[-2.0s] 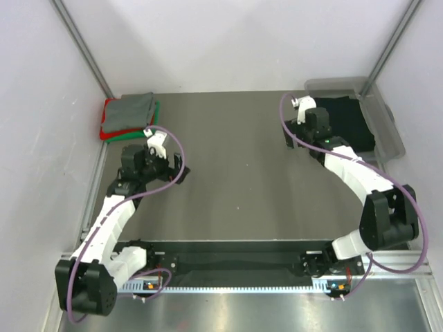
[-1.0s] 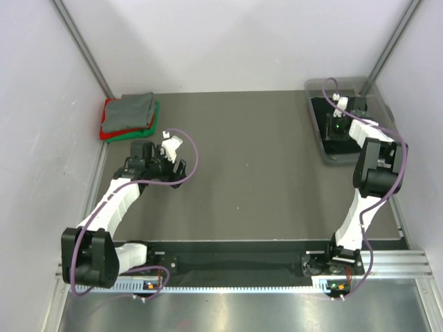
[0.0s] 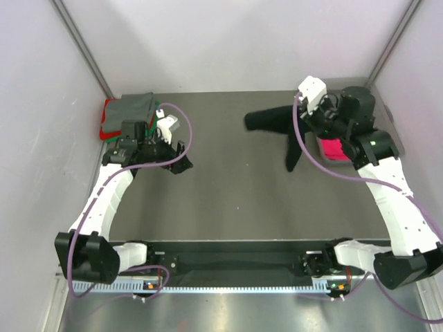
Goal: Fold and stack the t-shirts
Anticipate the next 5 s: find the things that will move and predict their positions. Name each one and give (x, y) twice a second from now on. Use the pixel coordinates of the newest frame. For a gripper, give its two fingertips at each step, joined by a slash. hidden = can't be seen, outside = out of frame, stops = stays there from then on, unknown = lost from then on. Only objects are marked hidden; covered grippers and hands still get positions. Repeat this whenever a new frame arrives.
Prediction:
black t-shirt: (285, 128) (277, 162) (277, 161) (276, 161) (263, 159) (230, 172) (247, 173) (250, 174) (257, 166) (284, 138) (274, 132)
robot's left gripper: (179, 155)/(193, 165) (173, 168)/(185, 176) (167, 169)/(180, 176) (165, 170)/(178, 177) (163, 170)/(176, 176) (158, 168)/(172, 174) (177, 183)/(188, 190) (192, 170)/(201, 175) (193, 171)/(202, 175) (206, 172)/(214, 180) (184, 164)/(195, 170)
robot's right gripper: (303, 112)/(304, 111) (284, 138)/(291, 132) (274, 204)/(277, 196) (271, 204)/(272, 200) (250, 127)/(250, 126) (242, 82)/(242, 81) (310, 92)/(310, 92) (309, 108)/(309, 107) (315, 102)/(315, 101) (325, 14)/(326, 13) (222, 39)/(223, 38)

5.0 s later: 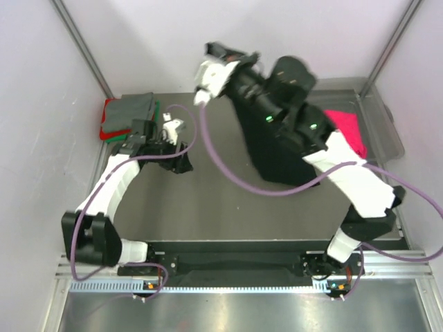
black t-shirt: (273, 131) (195, 103) (242, 174) stops
robot's left gripper: (182, 163)/(193, 169) (176, 161)/(187, 167) (175, 163)/(187, 169) (184, 166)/(193, 168) (192, 175)/(199, 177) (193, 176)/(200, 178) (197, 177)/(203, 179) (198, 178)/(201, 179) (201, 179)/(201, 179) (176, 133)/(176, 133) (183, 159)/(191, 166)
robot's right gripper: (214, 43)/(214, 42) (252, 2)/(253, 1) (292, 95)/(293, 94) (302, 104)/(302, 104) (302, 113)/(303, 112) (302, 115)/(302, 115) (301, 117)/(302, 116) (301, 120)/(301, 119) (302, 121)/(302, 120) (308, 118)/(309, 117) (309, 142)/(310, 141)

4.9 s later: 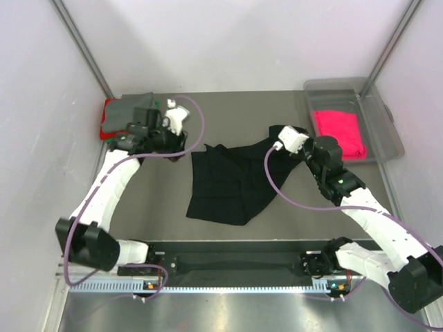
black t-shirt: (242, 176) (242, 176) (242, 176) (242, 176) (242, 176) (242, 176) (223, 169) (213, 176) (211, 180) stops
robot's left gripper: (175, 147)/(185, 154) (191, 171)/(197, 177) (195, 172)/(200, 176) (196, 175)/(201, 180) (197, 176)/(201, 180) (196, 177)/(196, 177) (180, 136)/(180, 136) (171, 165)/(171, 165) (178, 184)/(178, 184) stops
robot's right gripper: (310, 137)/(311, 136) (308, 143)/(309, 142) (306, 148)/(306, 148) (305, 151)/(306, 150) (306, 153)/(306, 152) (306, 153)/(306, 152) (306, 134)/(307, 133) (305, 169)/(310, 161) (274, 144)/(280, 134) (261, 155)/(264, 149) (259, 163)/(262, 157)

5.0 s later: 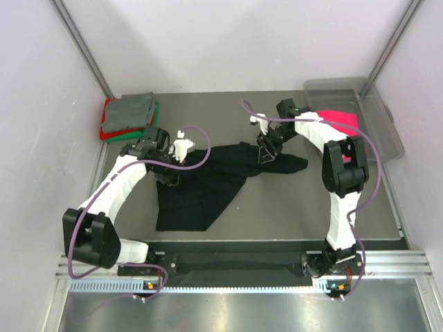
black t-shirt: (211, 180) (211, 180) (216, 157) (223, 150) (228, 166) (228, 166) (228, 166) (227, 152) (227, 140) (240, 162) (245, 169)
robot's left gripper: (177, 183)/(177, 183) (178, 178)/(178, 178) (180, 99)/(180, 99) (176, 141)/(176, 141) (183, 154)/(183, 154) (183, 157)/(183, 157) (182, 157)/(182, 157) (178, 145)/(178, 145) (163, 116)/(163, 116) (174, 146)/(174, 146) (177, 152)/(177, 152)
robot's right gripper: (259, 163)/(262, 157) (265, 169)/(265, 169) (275, 110)/(276, 110) (289, 194)/(290, 190) (272, 163)/(274, 156) (266, 161)/(269, 155) (264, 160)/(266, 156) (274, 133)/(274, 133) (297, 112)/(299, 110) (278, 128)/(280, 126) (271, 132)/(275, 124)

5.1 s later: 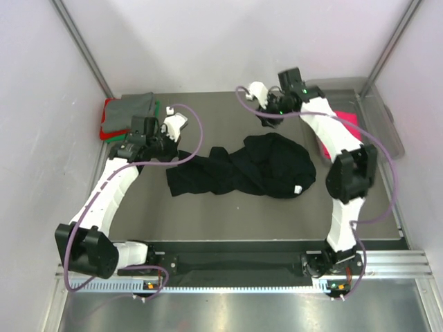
black t-shirt: (245, 169) (245, 169) (245, 169) (245, 169) (245, 169) (244, 159) (241, 135) (246, 141) (262, 161) (275, 181) (254, 196)
robot's left gripper: (178, 154)/(178, 154) (178, 158)/(178, 158) (179, 160)/(179, 160) (180, 159)/(180, 159) (179, 159)/(179, 159) (174, 133)/(174, 133) (158, 101)/(158, 101) (150, 80)/(150, 80) (111, 89)/(111, 89) (58, 108)/(58, 108) (125, 103)/(125, 103)
robot's right gripper: (263, 126)/(266, 116) (248, 142)/(250, 132) (244, 144)/(246, 134) (243, 141)/(244, 135) (244, 138)/(244, 137) (262, 90)/(262, 89) (319, 62)/(320, 61) (349, 52)/(350, 51) (412, 68)/(414, 67) outside (373, 59)/(374, 58)

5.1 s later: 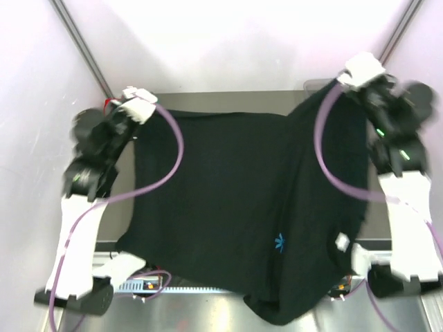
black t-shirt: (251, 199) (240, 187) (235, 179) (232, 165) (232, 167) (232, 167) (232, 169) (232, 172) (232, 175) stops
robot's left gripper: (133, 107)/(133, 107) (152, 119)/(152, 119) (144, 111)/(144, 111) (147, 101)/(147, 101) (153, 104)/(153, 104) (153, 109)/(153, 109) (149, 107)/(149, 107) (146, 117)/(146, 117) (147, 120)/(147, 120) (149, 133)/(149, 133) (149, 139)/(151, 140)
robot's right gripper: (357, 63)/(358, 62) (308, 83)/(308, 83) (291, 76)/(291, 75) (288, 70)/(289, 69) (289, 95)/(289, 94) (296, 87)/(296, 86) (297, 100)/(297, 100) (299, 106)/(299, 105) (301, 122)/(302, 121) (301, 139)/(301, 138) (298, 147)/(299, 146)

